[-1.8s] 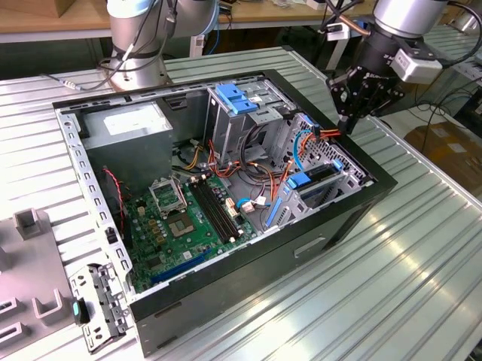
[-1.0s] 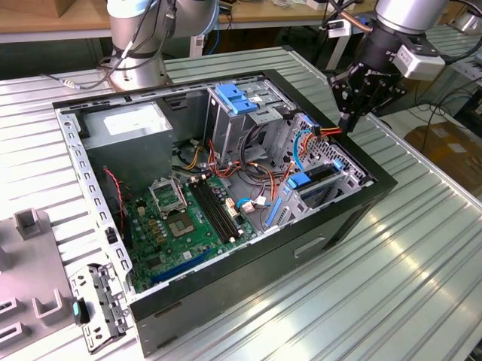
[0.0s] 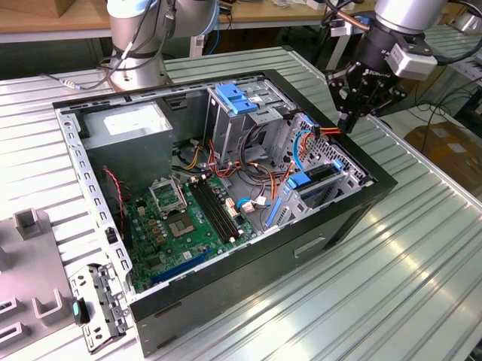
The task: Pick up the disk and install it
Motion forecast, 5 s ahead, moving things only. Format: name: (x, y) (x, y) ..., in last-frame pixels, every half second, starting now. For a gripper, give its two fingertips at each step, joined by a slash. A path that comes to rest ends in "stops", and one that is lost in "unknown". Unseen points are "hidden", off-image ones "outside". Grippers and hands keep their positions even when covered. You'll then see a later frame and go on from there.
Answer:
black SATA power connector with coloured wires: (343, 132) (342, 133) (340, 134) (339, 135) (337, 136) (336, 136) (336, 136) (335, 137) (334, 137) stops
gripper: (343, 127)/(346, 127) (341, 128)/(344, 128) (339, 128)/(343, 129) (339, 129)/(343, 129) (336, 130)/(340, 130) stops

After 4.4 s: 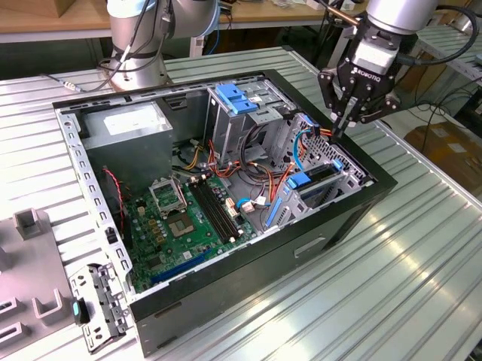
black SATA power connector with coloured wires: (333, 138) (331, 139) (330, 140) (328, 140) (327, 141) (326, 144) (326, 147) (325, 149) (324, 151) stops
gripper: (336, 131)/(339, 132) (335, 131)/(339, 133) (333, 132)/(336, 134) (332, 133)/(335, 135) (328, 135)/(331, 137) (324, 136)/(327, 139) (325, 139)/(328, 141) (329, 143)/(332, 146) stops

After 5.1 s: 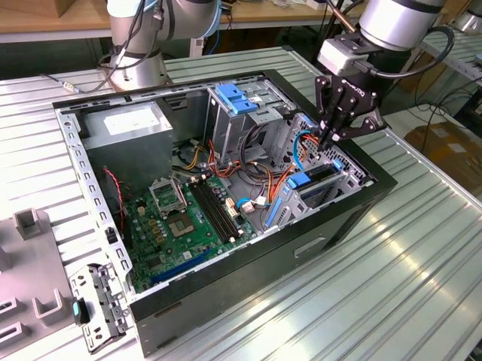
black SATA power connector with coloured wires: (321, 149) (321, 149) (321, 149) (321, 149) (322, 154) (323, 159) (323, 162) stops
gripper: (325, 142)/(328, 145) (325, 142)/(327, 144) (325, 142)/(327, 144) (325, 142)/(327, 144) (327, 147)/(329, 149) (329, 154)/(331, 157) stops

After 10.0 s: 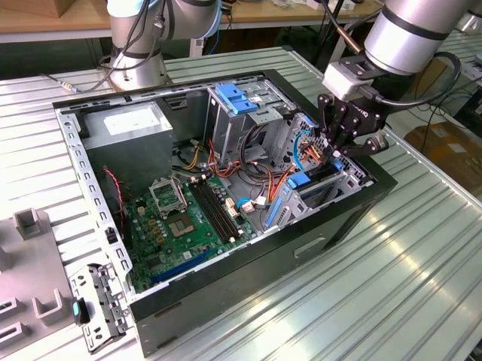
gripper: (328, 158)/(328, 159) (327, 159)/(327, 159) (324, 160)/(324, 160) (328, 152)/(328, 153) (334, 141)/(335, 141) (334, 141)/(335, 141) (333, 141)/(333, 141) (327, 134)/(328, 134) (320, 127)/(320, 127) stops

